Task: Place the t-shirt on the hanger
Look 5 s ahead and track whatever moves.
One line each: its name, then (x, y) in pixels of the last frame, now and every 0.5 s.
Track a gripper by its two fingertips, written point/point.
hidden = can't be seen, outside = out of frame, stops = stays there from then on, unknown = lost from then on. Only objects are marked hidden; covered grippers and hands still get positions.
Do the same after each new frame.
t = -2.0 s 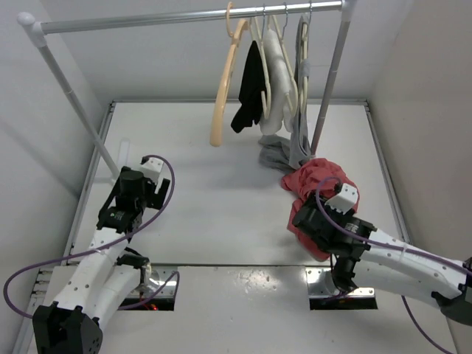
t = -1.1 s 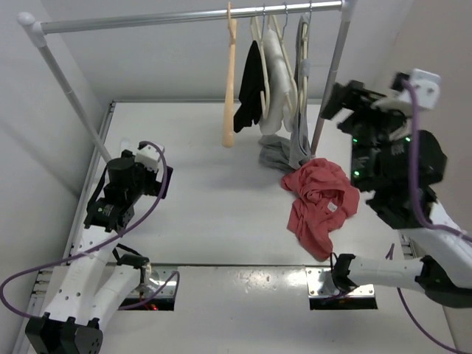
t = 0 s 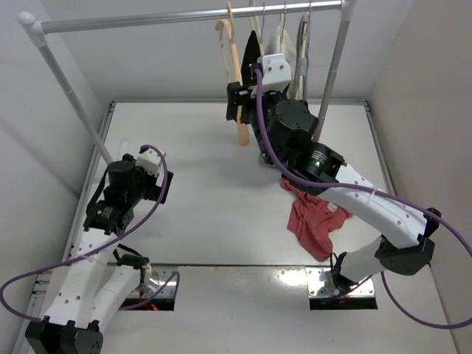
peach plastic hanger: (235, 76) (234, 72) (234, 72) (227, 73) (217, 110) (220, 183) (221, 191) stops
robot's left gripper: (140, 172)/(166, 183) (140, 173)/(166, 185) (141, 174)/(166, 185) (140, 174)/(166, 185) (143, 165)/(168, 184) (164, 141)/(183, 169) (187, 151)/(195, 180) (199, 173)/(199, 173) (198, 183)/(198, 183) (200, 186)/(200, 187) (201, 187)/(201, 188)
robot's right gripper: (230, 86)/(257, 81) (235, 95)/(241, 94) (238, 95)/(243, 94) (237, 96)/(242, 95) (237, 140)/(241, 137) (237, 194)/(240, 191) (238, 199)/(240, 196) (241, 203)/(244, 199) (244, 196)/(267, 185) (301, 191)/(316, 202) (311, 191)/(329, 207)

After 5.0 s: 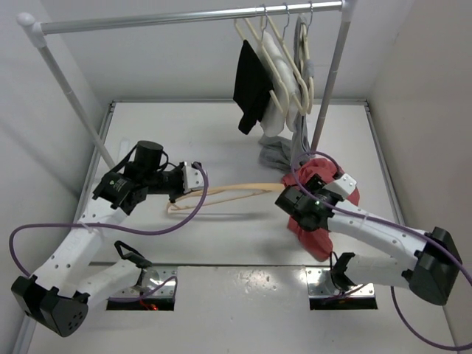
peach plastic hanger: (221, 193) (221, 192) (218, 188) (194, 183) (184, 179) (183, 180) (190, 188) (191, 195) (193, 209) (199, 222) (202, 220)
red t-shirt: (319, 204) (319, 204) (319, 204) (312, 208) (285, 215) (269, 218) stops
robot's left gripper: (201, 187)/(201, 188) (199, 187)/(199, 187) (196, 185)/(196, 186) (178, 182)/(179, 183) (168, 180)/(168, 181) (167, 180)/(168, 181) (175, 189)/(176, 190) (175, 196)/(175, 197) (173, 208)/(173, 209) (178, 221)/(178, 222) (177, 212)/(177, 213)
robot's right gripper: (311, 191)/(329, 207) (318, 195)/(329, 205) (310, 198)/(310, 198) (267, 206)/(267, 206) (217, 219)/(217, 219) (203, 234)/(221, 217) (243, 234)/(261, 231) (248, 243)/(262, 244) (254, 243)/(254, 243) (263, 231)/(263, 231) (266, 231)/(266, 231)

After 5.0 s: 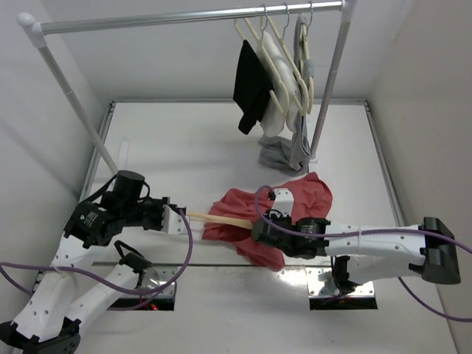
peach plastic hanger: (202, 220) (205, 218) (212, 222) (215, 224) (218, 230) (219, 227) (220, 224) (221, 221) (221, 221) (230, 214) (245, 203)
red t-shirt: (267, 218) (267, 217) (268, 217) (271, 218) (270, 220) (270, 221) (270, 221) (270, 221) (270, 221) (273, 222) (278, 224)
robot's left gripper: (177, 212)/(177, 213) (179, 216)/(179, 217) (190, 214)/(190, 215) (195, 218)/(195, 218) (196, 223)/(195, 224) (197, 224)/(196, 225) (199, 218)/(199, 219) (200, 214)/(200, 214) (202, 216)/(202, 217) (204, 198)/(202, 224) (209, 199)/(213, 213)
robot's right gripper: (266, 231)/(266, 231) (252, 226)/(252, 226) (247, 223)/(247, 223) (243, 222)/(243, 222) (246, 229)/(268, 218) (241, 227)/(265, 210) (244, 248)/(263, 225) (242, 240)/(245, 236) (233, 232)/(234, 230) (238, 227)/(240, 225) (250, 222)/(252, 221)

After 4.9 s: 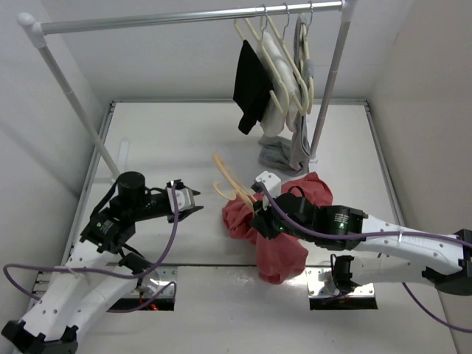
peach plastic hanger: (245, 204) (246, 201) (248, 198) (249, 195) (245, 199) (245, 201) (239, 198) (239, 197) (237, 199) (235, 205) (234, 211)
robot's left gripper: (201, 194)/(204, 206) (228, 205)/(233, 220) (230, 215)/(239, 227) (217, 206)/(227, 222) (196, 191)/(215, 205) (217, 210)/(230, 223) (221, 220)/(234, 230) (224, 208)/(235, 222) (232, 221)/(233, 222) (205, 185)/(205, 185) (200, 178)/(200, 178)
robot's right gripper: (250, 221)/(252, 219) (255, 219)/(256, 218) (252, 215)/(254, 214) (248, 212)/(250, 210) (248, 216)/(249, 215) (246, 222)/(247, 221) (237, 218)/(238, 217) (239, 215)/(240, 214) (236, 217)/(237, 216) (242, 225)/(243, 224) (240, 233)/(241, 232)

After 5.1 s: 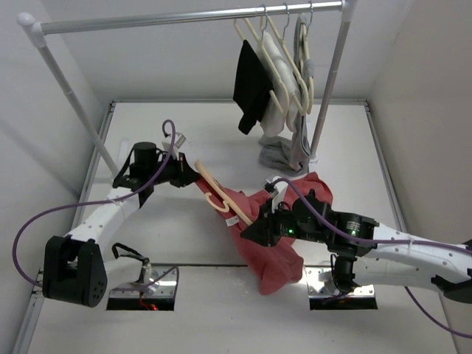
peach plastic hanger: (234, 212) (231, 210) (230, 207) (230, 203) (230, 199) (228, 200) (227, 199) (221, 195) (214, 201) (213, 195) (208, 192)
red t-shirt: (270, 226) (269, 224) (268, 222) (268, 219) (268, 216) (264, 213) (258, 209) (248, 208) (240, 212) (239, 209) (237, 207)
robot's left gripper: (197, 174)/(197, 174) (195, 165)/(195, 165) (196, 160)/(196, 160) (196, 157)/(196, 157) (198, 148)/(198, 148) (190, 138)/(190, 138) (182, 142)/(182, 142) (189, 159)/(189, 159) (169, 163)/(182, 185) (143, 139)/(165, 170) (169, 154)/(176, 185)
robot's right gripper: (241, 234)/(242, 233) (237, 233)/(238, 232) (236, 230)/(237, 229) (235, 230)/(236, 229) (236, 225)/(237, 224) (235, 225)/(236, 224) (231, 223)/(232, 222) (220, 210)/(221, 209) (215, 217)/(216, 215) (217, 211)/(218, 209) (204, 205)/(206, 204)

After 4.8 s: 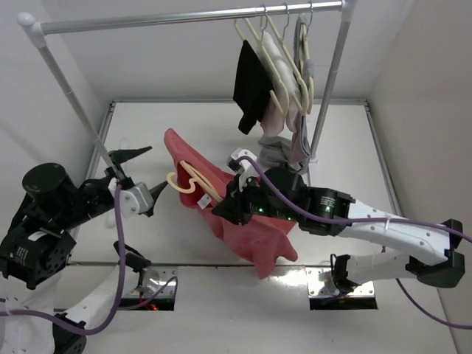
robot's left gripper: (156, 146)/(170, 179) (178, 182)/(178, 185) (182, 179)/(183, 180) (186, 175)/(186, 175) (190, 177)/(190, 177) (197, 185)/(197, 185) (197, 185)/(197, 186) (199, 185)/(198, 186) stops
robot's right gripper: (212, 208)/(213, 207) (198, 203)/(200, 202) (203, 202)/(204, 201) (216, 201)/(240, 185) (237, 211)/(261, 195) (232, 205)/(245, 191) (235, 209)/(257, 187) (255, 225)/(263, 215) (237, 214)/(242, 207) (229, 209)/(231, 206) (228, 209)/(230, 207)

